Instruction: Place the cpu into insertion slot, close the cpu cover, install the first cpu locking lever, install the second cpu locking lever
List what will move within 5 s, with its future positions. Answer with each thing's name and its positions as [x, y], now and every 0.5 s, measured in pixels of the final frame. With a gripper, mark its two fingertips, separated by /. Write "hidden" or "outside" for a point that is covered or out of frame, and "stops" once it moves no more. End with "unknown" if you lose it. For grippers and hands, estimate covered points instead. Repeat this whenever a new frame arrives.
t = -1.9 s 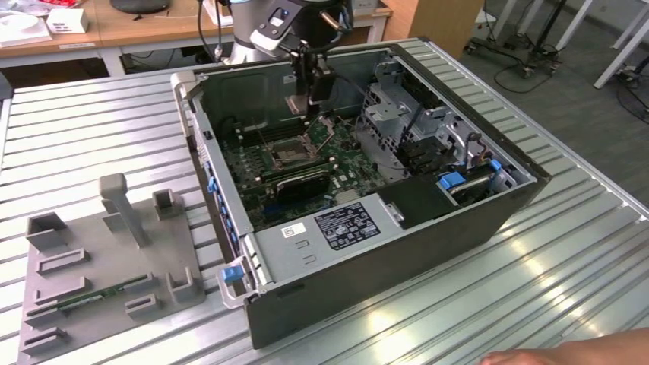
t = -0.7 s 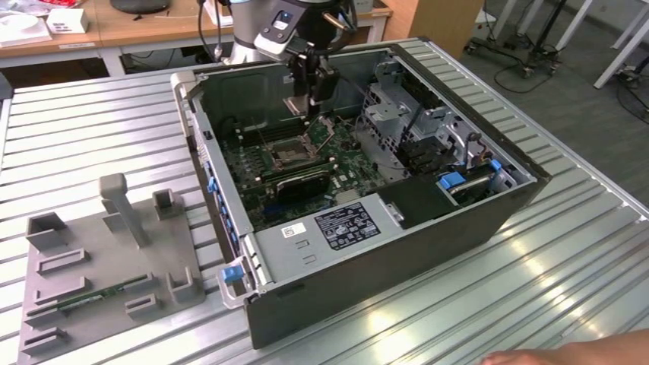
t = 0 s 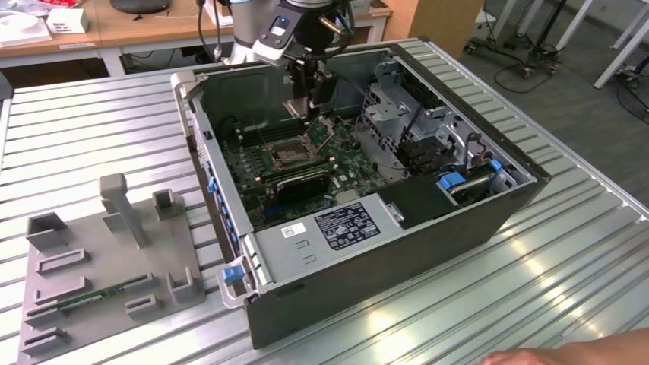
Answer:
square silver CPU: [298, 106] [298, 111] [298, 114] [298, 116] [298, 118] [298, 120] stops
gripper: [314, 120]/[302, 105] [313, 124]/[302, 109] [313, 128]/[301, 112] [312, 131]/[301, 116] [312, 131]/[301, 116] [312, 132]/[300, 117] stops

